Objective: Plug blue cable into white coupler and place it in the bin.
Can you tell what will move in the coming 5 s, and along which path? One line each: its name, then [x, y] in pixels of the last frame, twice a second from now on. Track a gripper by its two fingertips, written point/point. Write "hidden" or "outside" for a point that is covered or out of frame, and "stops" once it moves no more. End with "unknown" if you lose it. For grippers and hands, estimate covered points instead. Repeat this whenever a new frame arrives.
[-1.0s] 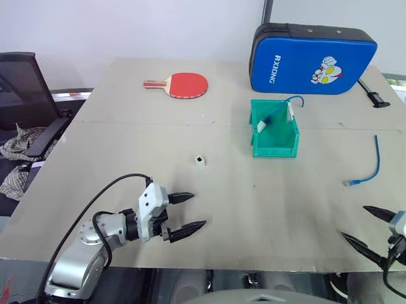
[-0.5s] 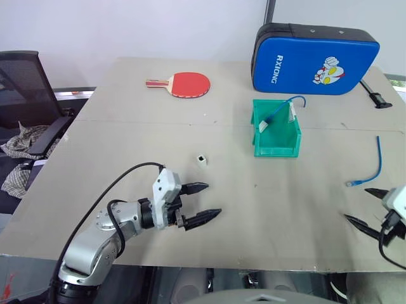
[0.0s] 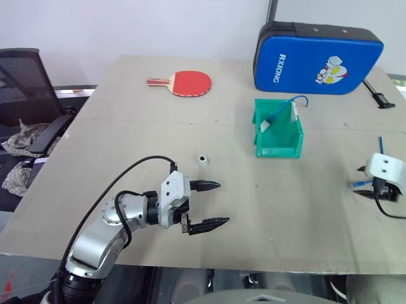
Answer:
blue network cable: [376, 168] [373, 171] [295, 180] [301, 184] [299, 182] [299, 187] [294, 176] [289, 163] [292, 164] [295, 161] [296, 163]
left gripper: [221, 185]/[230, 219] [223, 184]/[232, 219] [222, 177]/[232, 208] [232, 177]/[239, 206] [261, 170]/[264, 197] [263, 191]/[264, 195] [259, 181]/[261, 186] [256, 168]/[257, 174] [254, 167]/[256, 177] [202, 153]/[213, 167] [198, 153]/[209, 163]
right gripper: [357, 170]/[353, 191] [347, 181]/[346, 185] [262, 189]/[262, 193] [278, 179]/[275, 215] [328, 203]/[306, 232] [332, 203]/[306, 229] [299, 182]/[280, 199] [265, 158]/[254, 167] [261, 164]/[256, 169] [265, 161]/[262, 165] [267, 163]/[264, 167]

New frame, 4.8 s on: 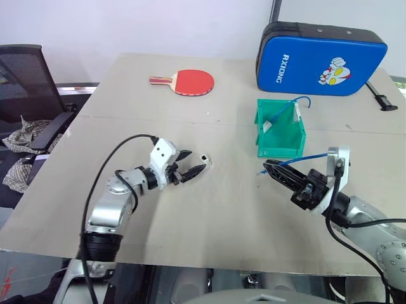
blue network cable: [296, 160] [297, 167] [281, 152] [270, 144] [267, 146] [263, 149] [259, 148] [286, 141] [349, 84] [297, 123] [289, 122]
white coupler: [205, 160] [206, 158] [227, 175] [240, 186] [240, 187] [239, 188] [238, 189] [247, 175] [288, 111] [270, 144] [265, 143]
left gripper: [192, 152]/[207, 165] [206, 155]/[213, 161] [229, 173]/[233, 181] [243, 184]/[245, 194] [242, 185]/[245, 194] [242, 186]/[244, 194] [240, 187]/[243, 195] [230, 180]/[234, 201] [211, 161]/[224, 182] [206, 158]/[221, 177] [192, 169]/[206, 189]
right gripper: [266, 160]/[263, 164] [268, 167]/[265, 170] [250, 168]/[248, 174] [240, 172]/[239, 178] [238, 176]/[239, 182] [236, 177]/[237, 184] [234, 179]/[235, 185] [251, 160]/[249, 166] [298, 94]/[295, 98] [315, 109]/[295, 119] [350, 149]/[325, 169]

